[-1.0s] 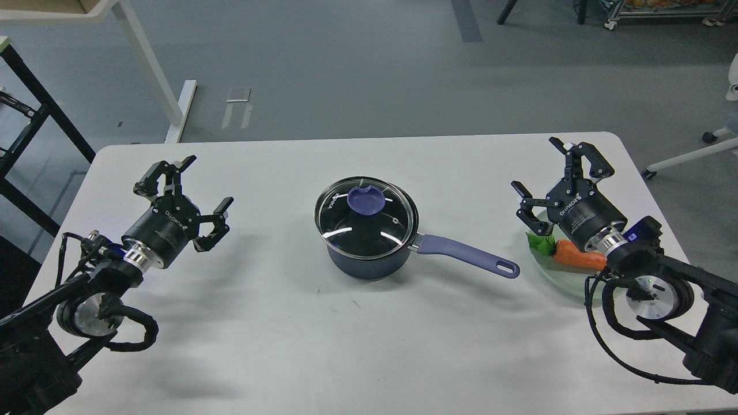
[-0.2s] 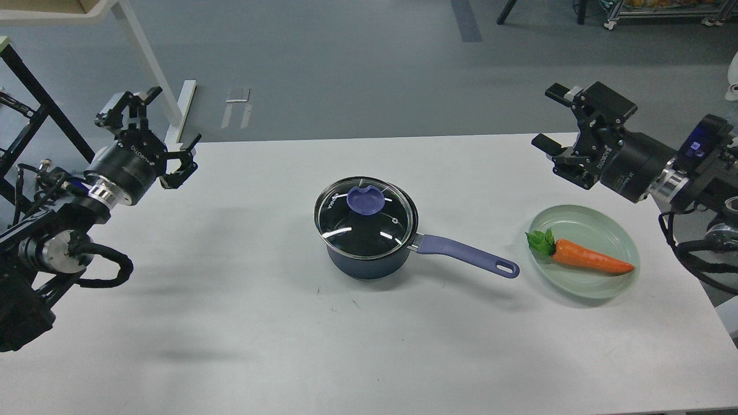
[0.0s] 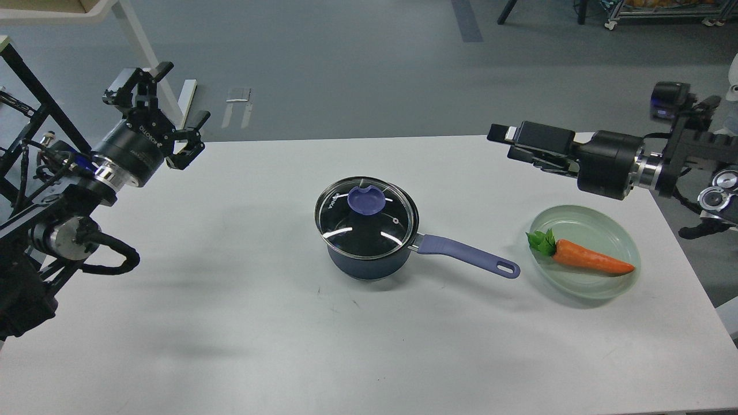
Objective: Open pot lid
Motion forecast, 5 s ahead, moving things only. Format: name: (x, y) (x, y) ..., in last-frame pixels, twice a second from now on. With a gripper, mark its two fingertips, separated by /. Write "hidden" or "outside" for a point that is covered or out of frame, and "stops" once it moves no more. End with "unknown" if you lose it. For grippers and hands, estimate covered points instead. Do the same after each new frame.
glass lid with purple knob: (366, 217) (366, 217) (366, 217) (366, 216) (366, 215) (363, 216) (359, 218) (359, 221) (355, 199) (253, 179) (193, 237)
robot's left gripper: (165, 65)/(201, 110) (187, 45)/(221, 92) (197, 46)/(229, 94) (202, 50)/(233, 97) (273, 80)/(269, 112) (379, 192)/(354, 155) (379, 212)/(355, 174) (376, 214)/(365, 195) (371, 186)/(361, 169) (273, 165)/(262, 147) (203, 225)/(190, 210)
robot's right gripper: (491, 131)/(508, 150) (458, 247)/(479, 214) (452, 266)/(463, 243) (459, 267)/(465, 253) (459, 264)/(464, 252) (454, 266)/(460, 254) stops

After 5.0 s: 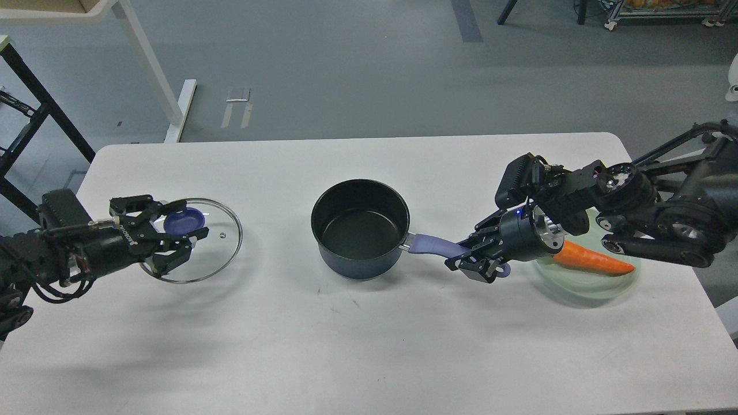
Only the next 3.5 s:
glass lid with purple knob: (190, 240) (193, 251) (196, 261) stops
robot's left gripper: (202, 228)/(189, 212) (206, 249)/(191, 233) (209, 259)/(180, 229) (190, 136)/(159, 144) (166, 54)/(168, 96) (172, 54)/(195, 103) (198, 110)/(230, 152) unknown
robot's right gripper: (450, 266)/(455, 253) (450, 265)/(456, 253) (450, 265)/(456, 253) (450, 274)/(462, 245) (437, 221)/(462, 195) (503, 59)/(506, 99) (556, 114)/(526, 160) unknown

